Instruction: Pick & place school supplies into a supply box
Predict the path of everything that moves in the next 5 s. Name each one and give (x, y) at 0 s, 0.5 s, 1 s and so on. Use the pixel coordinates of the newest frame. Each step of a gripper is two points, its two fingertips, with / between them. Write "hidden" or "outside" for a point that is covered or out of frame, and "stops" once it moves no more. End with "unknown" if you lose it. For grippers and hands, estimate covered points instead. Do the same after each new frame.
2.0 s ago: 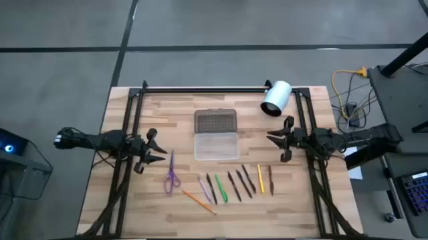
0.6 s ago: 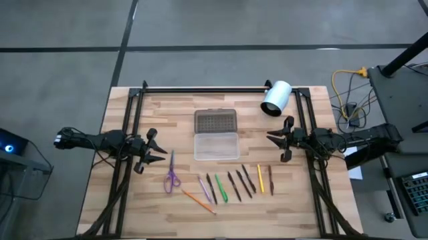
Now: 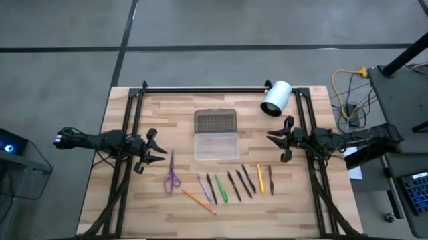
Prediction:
robot's right gripper: (266, 136)/(266, 133) (266, 136)/(266, 133) (266, 136)/(266, 133) (266, 136)/(266, 133) (266, 136)/(266, 133) (267, 135)/(267, 132) (268, 133)/(268, 130) (264, 130)/(265, 128) (266, 132)/(267, 131) (270, 135)/(272, 134) (271, 145)/(273, 144)

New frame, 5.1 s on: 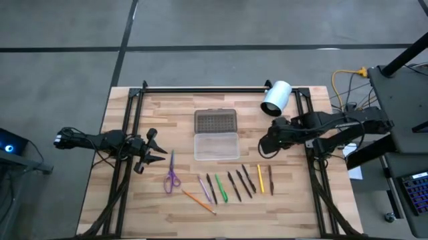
robot's right gripper: (271, 147)/(273, 146) (273, 155)/(275, 155) (274, 165)/(276, 164) (274, 174)/(277, 174) (272, 177)/(274, 177) (269, 179)/(271, 179) (270, 180)/(272, 179) (273, 179)/(275, 178) (273, 179)/(275, 178) (274, 177)/(274, 177) (271, 156)/(271, 156)

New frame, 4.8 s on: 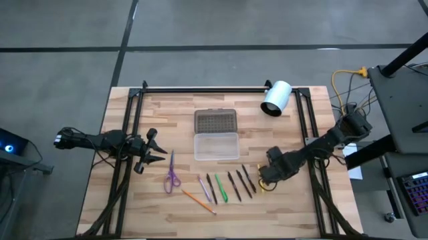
brown pen: hidden hidden (251, 131) (235, 134) (227, 134) (221, 136) (218, 139) hidden hidden hidden hidden
robot's right gripper: (275, 165)/(275, 165) (263, 142)/(263, 142) (249, 130)/(249, 130) (232, 134)/(232, 134) (224, 133)/(224, 133) (217, 137)/(217, 137) (217, 139)/(217, 139) (217, 141)/(217, 141) (218, 141)/(218, 141) (218, 143)/(218, 139) (220, 141)/(220, 138)

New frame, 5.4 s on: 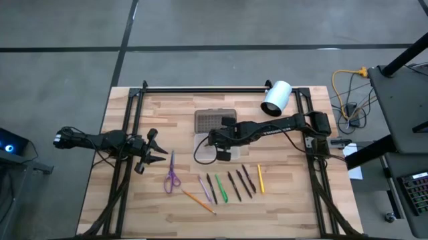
robot's right gripper: (218, 140)/(219, 137) (232, 143)/(234, 140) (235, 157)/(236, 155) (236, 162)/(237, 160) (236, 162)/(238, 160) (241, 162)/(242, 160) (248, 167)/(250, 166) (257, 168)/(260, 168) (258, 173)/(261, 172) stops

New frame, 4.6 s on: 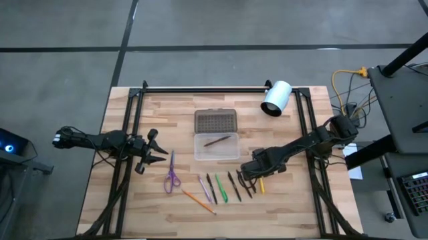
yellow pen: (260, 179) (261, 179) (262, 179) (262, 179) (263, 179) (264, 177) (264, 169) (256, 158) (240, 146) (223, 142) (217, 144)
robot's right gripper: (258, 174)/(260, 174) (258, 175)/(260, 174) (260, 175)/(262, 175) (260, 176)/(262, 175) (261, 176)/(263, 176) (263, 176)/(265, 176) (266, 170)/(266, 170) (252, 151)/(253, 151) (236, 142)/(236, 142) (216, 144)/(216, 144) (212, 146)/(212, 146)

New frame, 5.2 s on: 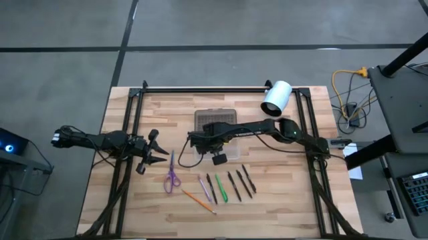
robot's right gripper: (213, 147)/(213, 147) (215, 146)/(215, 145) (216, 142)/(216, 141) (216, 145)/(215, 142) (217, 147)/(217, 142) (218, 155)/(220, 151) (221, 165)/(224, 160) (225, 162)/(229, 158) (245, 166)/(249, 163) (247, 174)/(251, 171) (245, 174)/(249, 172)

